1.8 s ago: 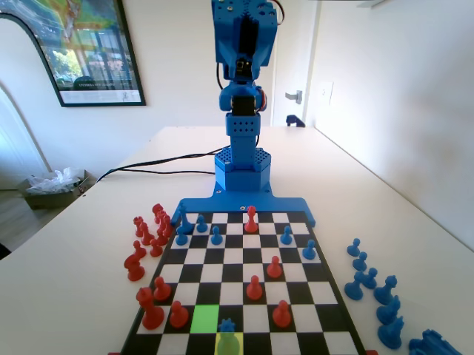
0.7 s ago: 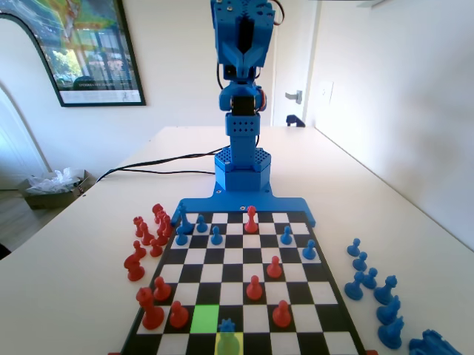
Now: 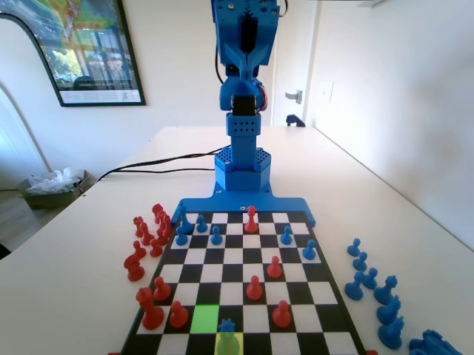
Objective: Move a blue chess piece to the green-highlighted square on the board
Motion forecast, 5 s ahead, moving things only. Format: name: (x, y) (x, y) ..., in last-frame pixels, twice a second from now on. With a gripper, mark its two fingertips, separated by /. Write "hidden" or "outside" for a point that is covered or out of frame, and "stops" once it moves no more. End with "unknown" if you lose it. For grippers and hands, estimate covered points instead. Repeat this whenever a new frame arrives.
gripper: (241, 104)/(241, 104) (236, 146)/(236, 146) (216, 178)/(216, 178) (200, 227)/(200, 227) (229, 292)/(236, 291) (229, 314)/(250, 311) (229, 344)/(251, 340) (229, 343)/(249, 340) (227, 354)/(247, 351) outside/(247, 352) outside

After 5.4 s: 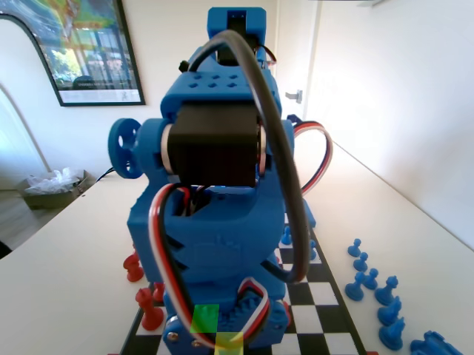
blue chess queen: (228, 339) (228, 318) (212, 309) (201, 312) stops
gripper: outside (227, 326)/(233, 324) (202, 322)/(208, 321) (193, 326)/(199, 325) (196, 329)/(202, 328) (197, 330)/(210, 328) (199, 324)/(215, 321) (208, 264)/(208, 264) (234, 148)/(235, 148) (243, 99)/(244, 99) (241, 91)/(242, 91)

